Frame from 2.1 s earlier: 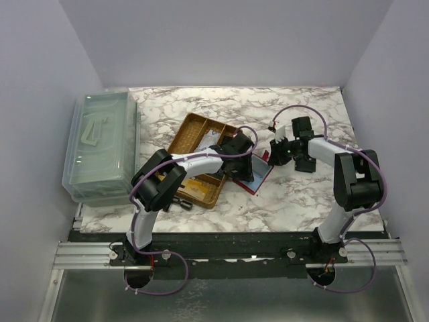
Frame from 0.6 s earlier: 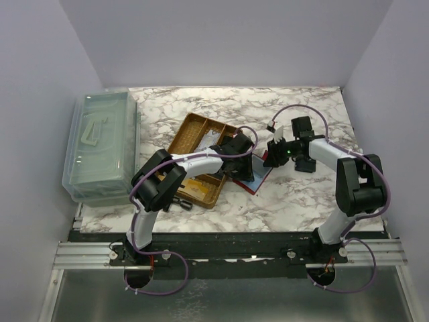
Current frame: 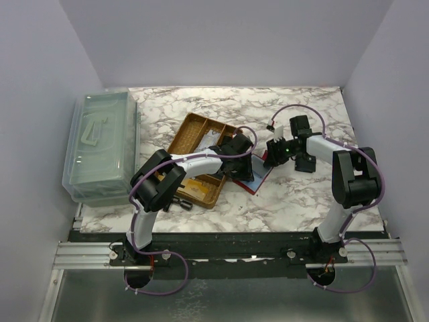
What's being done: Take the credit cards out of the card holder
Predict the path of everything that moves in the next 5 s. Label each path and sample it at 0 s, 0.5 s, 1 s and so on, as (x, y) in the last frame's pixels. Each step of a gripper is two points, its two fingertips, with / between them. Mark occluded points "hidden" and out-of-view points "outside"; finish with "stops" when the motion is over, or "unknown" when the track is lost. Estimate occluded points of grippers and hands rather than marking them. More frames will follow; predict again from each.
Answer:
left gripper: (253, 180)/(247, 180) (253, 180)/(247, 180) (253, 180)/(247, 180) (253, 180)/(247, 180) (253, 180)/(247, 180) (253, 180)/(247, 180) (254, 180)/(248, 180) (253, 180)/(248, 180) (253, 179)/(247, 180) (252, 172)/(245, 176) (262, 158)/(249, 168)

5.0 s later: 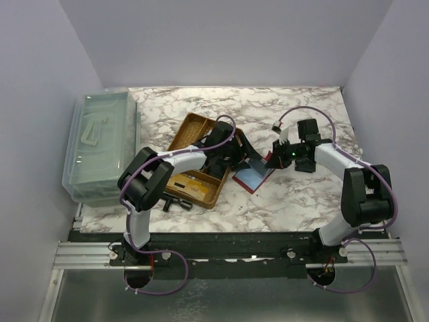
red card holder: (254, 173) (254, 173) (250, 175) (249, 175) (252, 173) (254, 172) (255, 170) (255, 172) (254, 173) (249, 173) (242, 174)
black credit card: (258, 166) (258, 166) (255, 168) (256, 168) (260, 169) (263, 170) (260, 170) (261, 171) (260, 172) (263, 169) (269, 163)
left gripper: (262, 158)/(249, 168) (261, 154)/(250, 166) (255, 161)/(247, 168) (251, 168)/(247, 170) (251, 168)/(249, 170) (253, 168)/(251, 170) (259, 166)/(257, 168) (258, 166)/(257, 168) (257, 167)/(255, 169) (254, 166)/(253, 168) (250, 164)/(249, 166)
right gripper: (265, 166)/(267, 168) (265, 168)/(267, 170) (258, 172)/(261, 174) (253, 178)/(257, 180) (259, 171)/(261, 173) (263, 166)/(264, 168) (263, 166)/(265, 169) (263, 167)/(264, 169) (261, 168)/(262, 170) (264, 165)/(265, 167) (271, 160)/(272, 162)

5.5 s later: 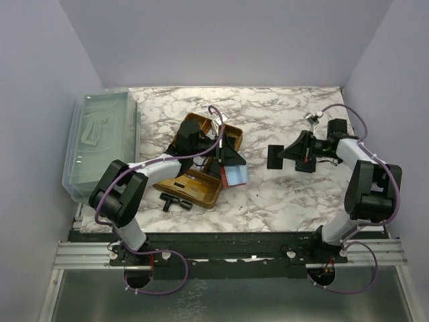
red card holder: (234, 174) (256, 182) (254, 187) stops
black credit card: (275, 157) (286, 152) (282, 154) (267, 154) (245, 152) (223, 150) (220, 156) (217, 162) stops
left gripper: (246, 162)/(245, 164) (262, 174)/(261, 176) (251, 178)/(249, 179) (233, 171)/(233, 175) (209, 154)/(217, 166) (184, 137)/(200, 157) (182, 137)/(200, 156) (185, 137)/(203, 154) (218, 145)/(222, 156) (251, 153)/(240, 158) (264, 157)/(248, 160)
right gripper: (278, 154)/(280, 156) (289, 150)/(290, 152) (285, 151)/(286, 153) (270, 151)/(271, 153) (247, 148)/(248, 150) (224, 146)/(225, 148) (222, 148)/(227, 150) (226, 149)/(233, 152) (260, 153)/(267, 156) (293, 157)/(301, 159) (301, 156)/(308, 158)

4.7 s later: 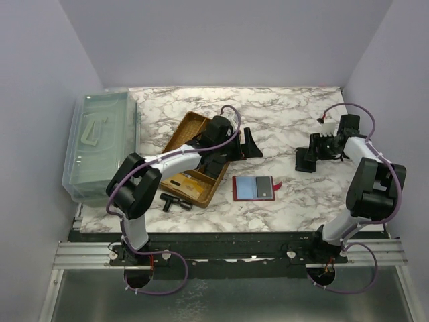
black card holder: (306, 160) (296, 159) (286, 157) (277, 156) (275, 153) (276, 152) (279, 154) (279, 154) (279, 154) (280, 155) (283, 156)
left gripper: (263, 156)/(246, 159) (265, 157)/(249, 161) (267, 159)/(251, 162) (269, 160)/(254, 164) (270, 157)/(257, 158) (271, 152)/(260, 154) (271, 151)/(260, 153) (263, 150)/(252, 152) (252, 152)/(241, 154) (250, 154)/(239, 156) (254, 154)/(242, 156)
right gripper: (305, 158)/(313, 160) (299, 155)/(305, 157) (293, 152)/(297, 154) (288, 149)/(289, 151) (287, 143)/(288, 145) (294, 144)/(296, 146) (299, 143)/(307, 147) (278, 151)/(290, 156) (264, 156)/(276, 165) (268, 152)/(278, 162) (282, 155)/(288, 162)

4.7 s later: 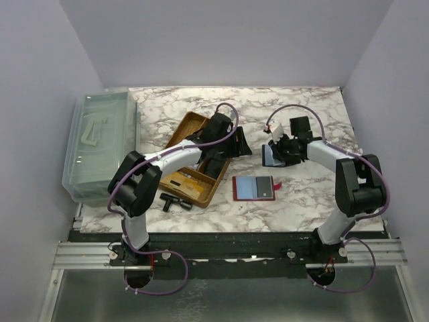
black card holder: (281, 155) (284, 156) (285, 156) (285, 156) (285, 156) (285, 156) (284, 156) (281, 158) (277, 161) (274, 164) (273, 165)
left gripper: (252, 154)/(240, 156) (256, 154)/(244, 157) (260, 153)/(248, 156) (258, 156)/(246, 160) (258, 157)/(246, 160) (258, 158)/(246, 161) (259, 157)/(246, 161) (259, 157)/(248, 161) (263, 156)/(252, 160) (268, 153)/(259, 158) (273, 153)/(265, 159)
right gripper: (271, 150)/(279, 161) (289, 158)/(295, 162) (271, 150)/(280, 155) (274, 155)/(281, 157) (282, 156)/(287, 158) (272, 156)/(280, 158) (271, 160)/(283, 157) (271, 160)/(281, 158) (270, 159)/(278, 159) (271, 158)/(277, 159) (274, 155)/(281, 157)

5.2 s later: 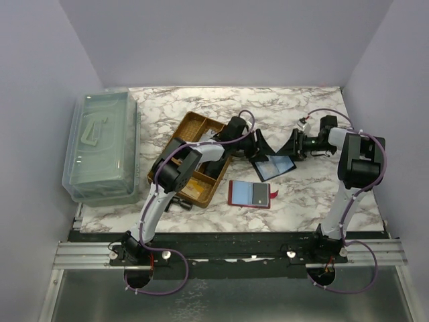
left gripper: (276, 154)/(268, 160) (278, 156)/(271, 162) (264, 149)/(255, 153) (263, 155)/(256, 158) (261, 161)/(257, 164) (261, 164)/(258, 167) (262, 164)/(259, 167) (263, 165)/(260, 168) (263, 166)/(260, 169) stops
right gripper: (276, 154)/(284, 156) (289, 142)/(299, 144) (269, 159)/(277, 160) (269, 161)/(275, 162) (269, 163)/(274, 164) stops

